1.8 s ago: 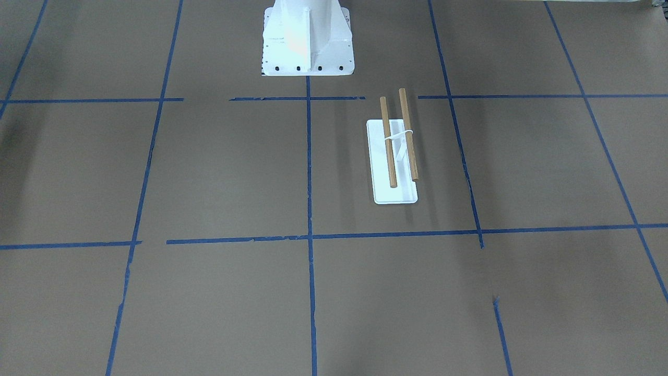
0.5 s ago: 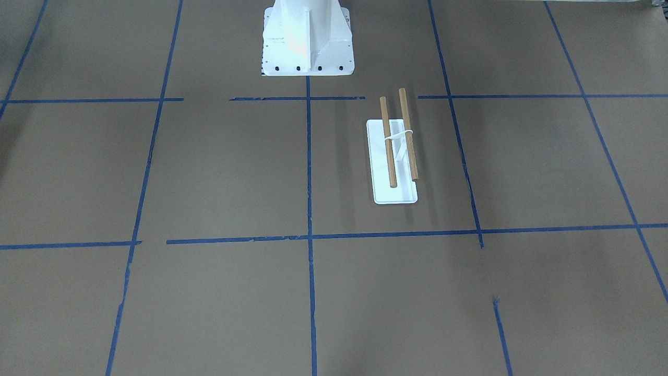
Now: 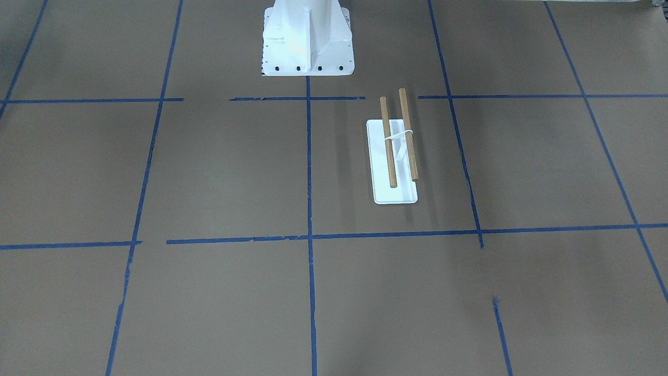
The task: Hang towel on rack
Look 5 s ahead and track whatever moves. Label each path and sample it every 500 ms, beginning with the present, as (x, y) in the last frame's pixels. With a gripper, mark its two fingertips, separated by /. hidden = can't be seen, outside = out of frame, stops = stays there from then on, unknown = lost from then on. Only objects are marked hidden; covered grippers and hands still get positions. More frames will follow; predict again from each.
purple towel: hidden hidden hidden hidden hidden hidden (105, 250) (180, 210) (288, 153) (301, 143) (309, 136)
robot's left gripper: outside outside outside outside outside outside (657, 196)/(618, 180) (558, 184)/(535, 162) (472, 167)/(451, 142) (418, 164)/(386, 136) (381, 157)/(347, 125)
robot's right gripper: outside outside outside outside outside outside (53, 249)/(48, 250) (208, 186)/(204, 187) (292, 138)/(289, 140) (302, 129)/(298, 131) (313, 115)/(310, 117)

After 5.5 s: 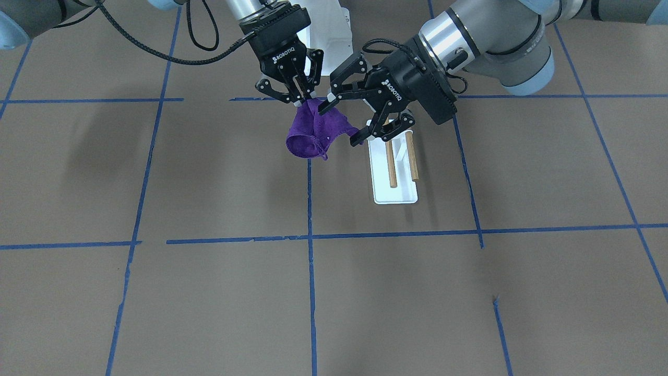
purple towel: (317, 129) (316, 128) (317, 126) (320, 127) (325, 130) (332, 135) (346, 141) (359, 147) (375, 144) (391, 138) (397, 140)
robot's left gripper: (349, 142)/(320, 113) (338, 134)/(319, 114) (328, 119)/(327, 118) (327, 113)/(326, 112) (326, 112)/(325, 111) (327, 108)/(326, 107) (328, 117)/(327, 116) (357, 126)/(356, 125) (392, 115)/(391, 115) (418, 118)/(417, 118) (435, 136)/(434, 136)
robot's right gripper: (315, 113)/(312, 116) (315, 112)/(312, 114) (314, 111)/(310, 114) (320, 92)/(290, 112) (279, 86)/(239, 110) (214, 106)/(171, 129) (130, 128)/(79, 145) (29, 145)/outside outside stops

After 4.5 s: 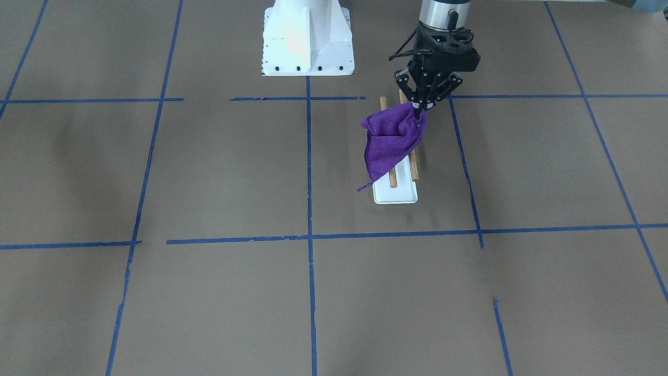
robot's left gripper: (420, 119)/(418, 119) (436, 137)/(435, 137) (445, 144)/(437, 144) (489, 149)/(446, 150) (541, 162)/(494, 161) (657, 187)/(602, 180) outside outside outside stops

